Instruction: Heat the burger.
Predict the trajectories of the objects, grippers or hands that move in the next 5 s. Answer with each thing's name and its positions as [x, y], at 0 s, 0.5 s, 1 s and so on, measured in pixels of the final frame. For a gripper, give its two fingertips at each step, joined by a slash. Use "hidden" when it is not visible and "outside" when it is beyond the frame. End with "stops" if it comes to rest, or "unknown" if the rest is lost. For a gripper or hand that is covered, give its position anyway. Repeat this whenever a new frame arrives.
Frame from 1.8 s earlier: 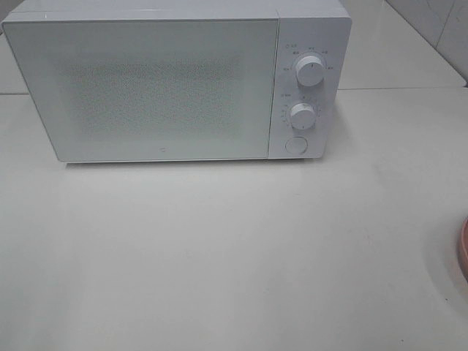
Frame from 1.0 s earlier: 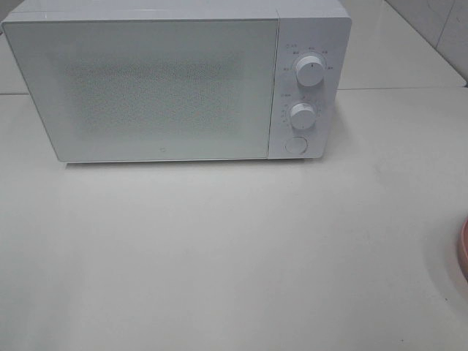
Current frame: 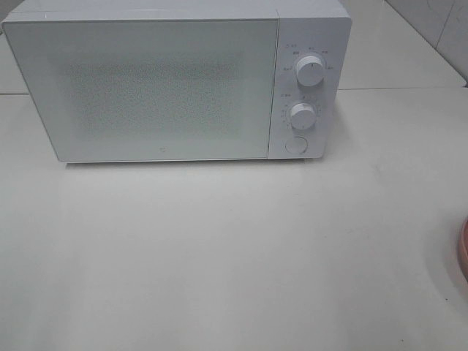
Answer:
black robot gripper: outside outside [461, 127]/[464, 124] [430, 139]/[433, 136] [392, 153]/[394, 150] [352, 167]/[355, 164] [345, 167]/[347, 166] [344, 165]/[346, 167] [343, 163]/[344, 167] [337, 163]/[338, 167] [313, 162]/[314, 166]

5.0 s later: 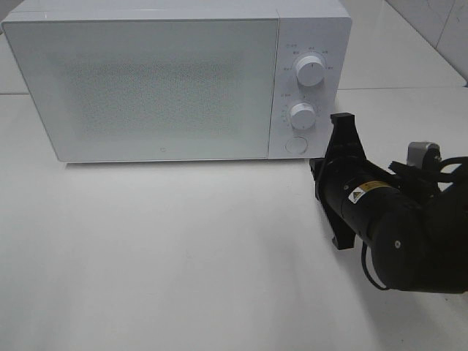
white microwave door: [151, 89] [151, 89] [151, 89] [151, 89] [151, 89] [151, 89] [151, 89] [146, 104] [126, 132] [79, 168] [51, 183]
black robot gripper: [313, 162]/[314, 166] [303, 158]/[304, 162] [298, 148]/[299, 153] [297, 147]/[297, 151] [295, 145]/[295, 150] [293, 143]/[293, 148] [292, 142]/[292, 147] [291, 142]/[292, 146] stops

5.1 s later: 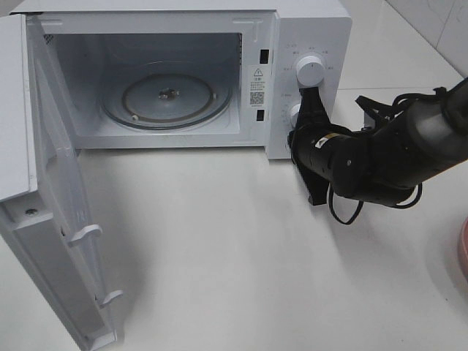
black robot gripper: [292, 137]/[293, 142] [287, 156]/[288, 161] [287, 183]/[290, 186] [302, 205]/[306, 206] [367, 234]/[388, 233] [437, 234]/[445, 231] outside outside [456, 250]/[467, 245] [450, 267]/[467, 260] [447, 281]/[467, 272]

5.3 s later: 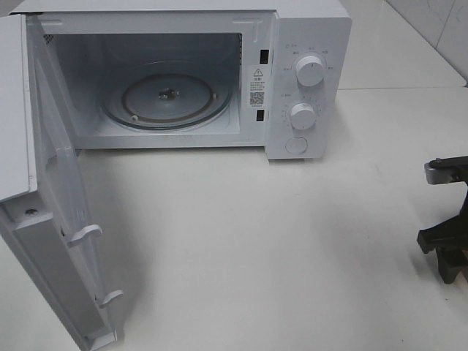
pink plate: [465, 249] hidden hidden hidden hidden hidden hidden hidden [464, 203] [461, 198] [453, 195]
black robot gripper: [448, 282]/[467, 273] [465, 269]/[467, 266] [467, 258]/[467, 256] [467, 246]/[467, 244] [467, 234]/[467, 232] [463, 232]/[467, 229] [460, 231]/[464, 226] [457, 229]/[460, 224] [454, 227]/[457, 221] [452, 224]/[454, 217] [451, 216]/[452, 209]

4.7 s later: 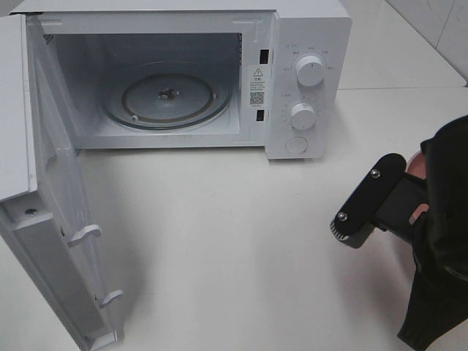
pink plate: [458, 197] [450, 194] [435, 196] [411, 206] [384, 220] [350, 230] [306, 230] [281, 213] [265, 193] [255, 194] [245, 199]
burger: hidden [465, 150] [448, 156] [418, 165] [381, 174] [336, 180] [283, 179] [256, 168] [237, 155] [226, 159] [217, 166]
black robot gripper: [451, 221]/[453, 214] [450, 214]/[452, 206] [449, 207]/[450, 200] [443, 205]/[445, 197] [421, 211]/[423, 203] [384, 217]/[385, 208] [341, 213]/[341, 205] [314, 192]/[313, 183] [298, 168]/[296, 160] [294, 160]/[292, 152] [292, 158]/[290, 149]

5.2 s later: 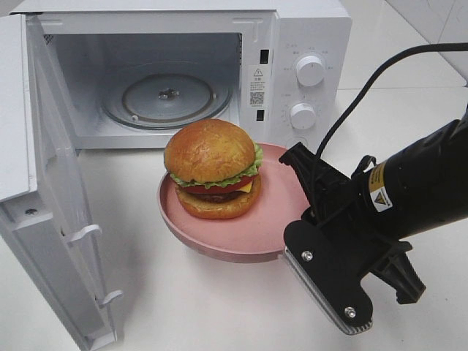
pink plate: [241, 202] [242, 191] [223, 170] [199, 147] [179, 143] [174, 138] [173, 139] [166, 117] [165, 106] [167, 96] [172, 90]
burger: [213, 168] [217, 158] [202, 137] [182, 114] [163, 112] [159, 108] [158, 110] [154, 89] [151, 77] [154, 67] [160, 61]
black robot gripper: [291, 157]/[289, 149] [290, 148]/[288, 140] [267, 128]/[265, 120] [238, 105]/[235, 97] [213, 101]/[211, 93] [208, 97]/[205, 88] [203, 99]/[201, 91] [191, 81]/[189, 74] [187, 76]/[185, 68] [187, 70]/[185, 63] [191, 67]/[189, 60]

